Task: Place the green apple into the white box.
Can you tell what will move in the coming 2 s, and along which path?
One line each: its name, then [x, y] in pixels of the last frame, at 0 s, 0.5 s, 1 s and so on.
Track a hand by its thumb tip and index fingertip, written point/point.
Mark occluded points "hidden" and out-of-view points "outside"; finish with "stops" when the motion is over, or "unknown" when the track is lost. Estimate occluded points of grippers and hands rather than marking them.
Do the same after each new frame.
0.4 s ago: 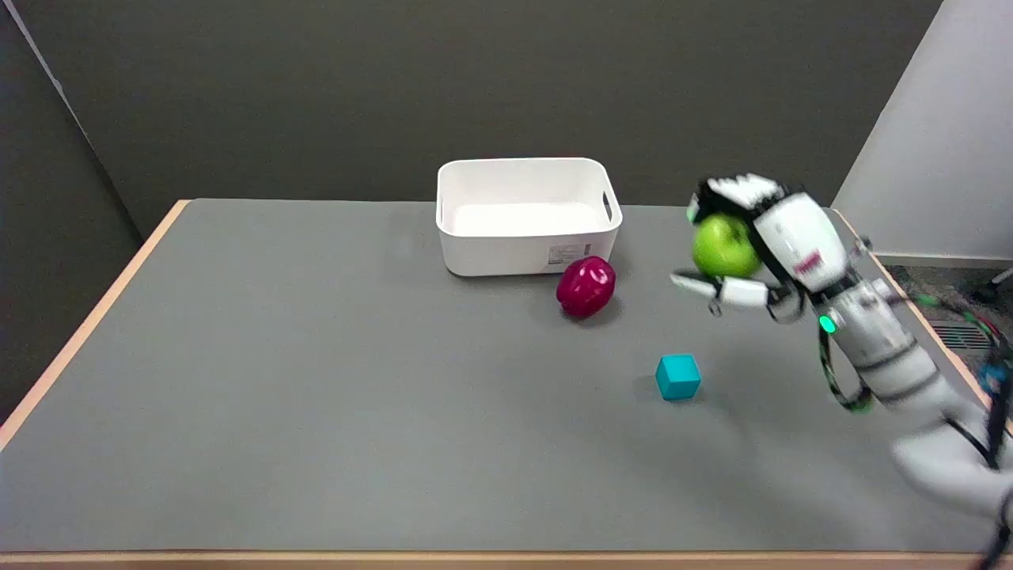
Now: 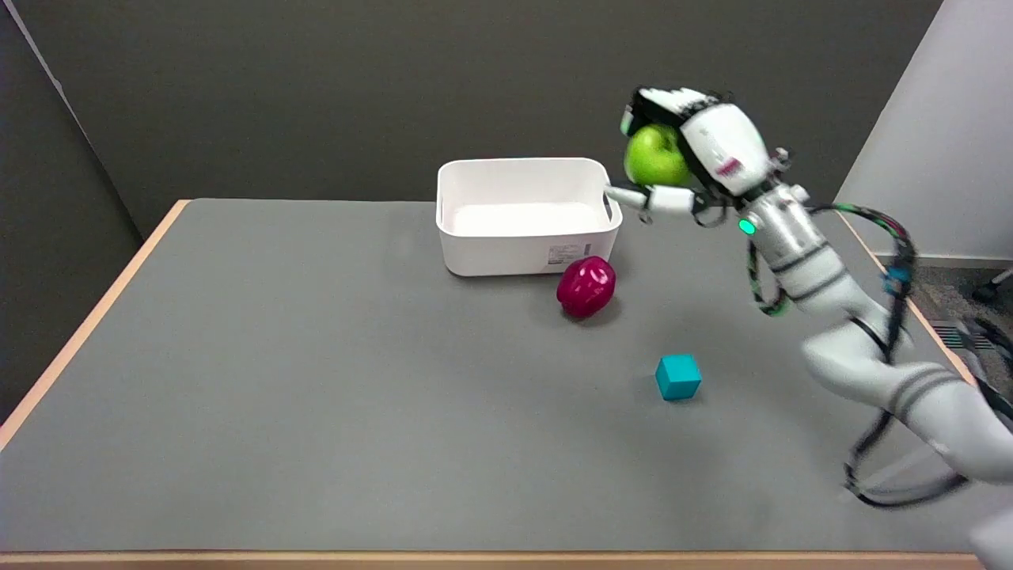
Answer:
green apple: [658, 157] [584, 124] [565, 145] [549, 195] [509, 223]
white five-fingered robot hand: [605, 192]/[625, 131] [535, 154]/[556, 108] [523, 173]/[542, 131] [512, 165]/[527, 113] [503, 144]/[519, 87]

